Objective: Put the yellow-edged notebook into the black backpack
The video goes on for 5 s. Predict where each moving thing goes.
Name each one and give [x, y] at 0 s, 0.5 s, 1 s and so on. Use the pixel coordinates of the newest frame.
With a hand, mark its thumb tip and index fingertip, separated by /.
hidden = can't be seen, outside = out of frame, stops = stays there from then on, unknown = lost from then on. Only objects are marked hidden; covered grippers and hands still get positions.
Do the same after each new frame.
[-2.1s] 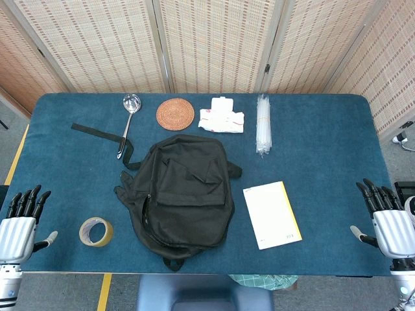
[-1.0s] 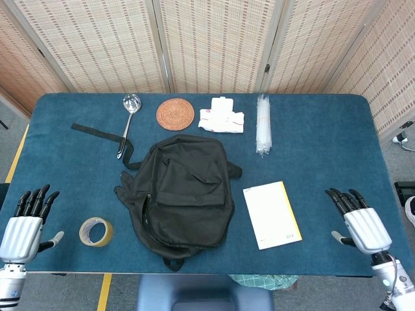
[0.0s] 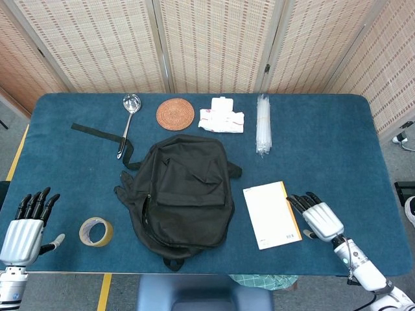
yellow-edged white notebook: [272, 215] [267, 213] [258, 208] [255, 207] [254, 205] [252, 201] [249, 197] [246, 196] [245, 190] [245, 186] [245, 184]
right robot hand: [304, 231]/[287, 198] [292, 233]/[274, 201] [276, 232]/[257, 202] [270, 229]/[250, 201] [266, 225]/[249, 201] [262, 222]/[247, 203] [253, 215]/[240, 197] [246, 217]/[234, 202] [243, 210]/[234, 197] [245, 206]/[239, 195] [248, 203]/[243, 194]

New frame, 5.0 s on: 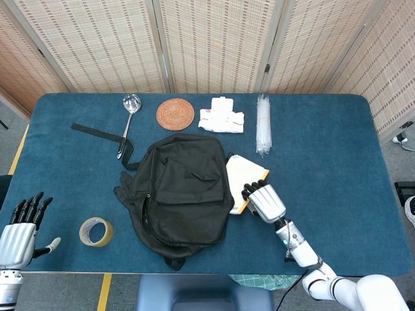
yellow-edged white notebook: [245, 184] [263, 179] [300, 163] [317, 160] [321, 159] [318, 161] [315, 163] [294, 181] [247, 205] [193, 224] [180, 221]
left robot hand: [60, 238]/[52, 198] [75, 229]/[73, 189] [119, 227]/[134, 192] [156, 243]/[178, 215] [175, 247]/[196, 220] [181, 239]/[196, 215] [185, 222]/[192, 203] [180, 192]/[183, 179] [178, 169]/[178, 158] [180, 157]/[179, 146] [179, 155]/[178, 144]
right robot hand: [248, 203]/[243, 194] [271, 192]/[268, 182] [319, 183]/[316, 166] [337, 180]/[336, 164] [339, 178]/[338, 163] [336, 178]/[335, 164] [334, 179]/[334, 165] [322, 199]/[318, 185] [277, 219]/[271, 206] [216, 230]/[210, 221] [196, 229]/[189, 221]

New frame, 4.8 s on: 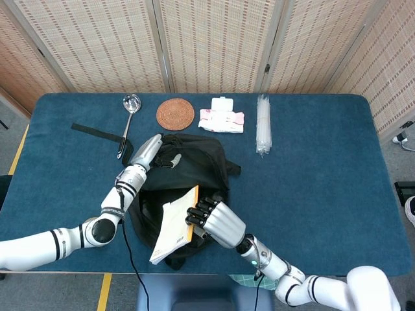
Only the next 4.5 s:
yellow-edged white notebook: [176, 224] [184, 218] [189, 219] [183, 204] [178, 193] [180, 194] [182, 197] [182, 197] hidden hidden
left robot hand: [180, 155]/[179, 144] [177, 155]/[176, 143] [176, 156]/[174, 144] [177, 158]/[176, 146] [177, 158]/[176, 146] [176, 157]/[175, 145] [176, 161]/[175, 146] [174, 170]/[172, 150] [139, 167]/[142, 144] [78, 181]/[78, 160]
right robot hand: [193, 229]/[187, 220] [199, 230]/[192, 222] [204, 231]/[198, 222] [196, 217]/[189, 207] [189, 206]/[183, 196] [190, 208]/[178, 189] [207, 218]/[190, 193] [248, 229]/[230, 201] [295, 220]/[284, 190] [335, 216]/[335, 178]

